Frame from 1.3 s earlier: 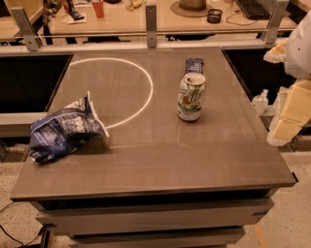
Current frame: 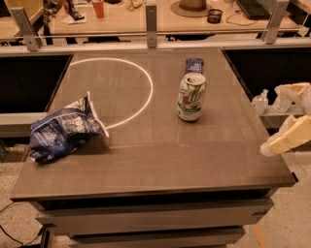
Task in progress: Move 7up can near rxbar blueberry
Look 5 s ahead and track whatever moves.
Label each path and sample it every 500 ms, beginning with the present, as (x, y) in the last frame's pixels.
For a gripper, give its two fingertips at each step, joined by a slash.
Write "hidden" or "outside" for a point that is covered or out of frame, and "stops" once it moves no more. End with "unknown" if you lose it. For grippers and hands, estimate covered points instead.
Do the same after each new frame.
7up can: (191, 97) (191, 97) (191, 97) (191, 97) (191, 97) (191, 97) (191, 97) (191, 97) (191, 97) (190, 97) (199, 94)
robot gripper: (263, 151)/(277, 90) (254, 150)/(274, 91) (250, 148)/(273, 91) (243, 145)/(269, 91) (226, 141)/(257, 94) (208, 137)/(242, 94) (194, 132)/(227, 91) (184, 128)/(216, 88) (180, 120)/(207, 88) (177, 111)/(197, 90) (185, 105)/(203, 89)

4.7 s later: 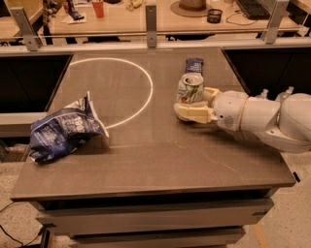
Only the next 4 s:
7up can: (190, 97) (208, 93) (239, 89) (262, 83) (264, 73) (250, 65) (237, 57) (226, 53) (222, 55)
robot gripper: (176, 108)/(194, 91) (194, 103)/(213, 88) (223, 99)/(244, 84) (245, 92)/(267, 78) (248, 81)/(268, 69) (236, 73)/(254, 62) (223, 64)/(241, 55) (214, 59)/(230, 51) (210, 61)/(225, 52)

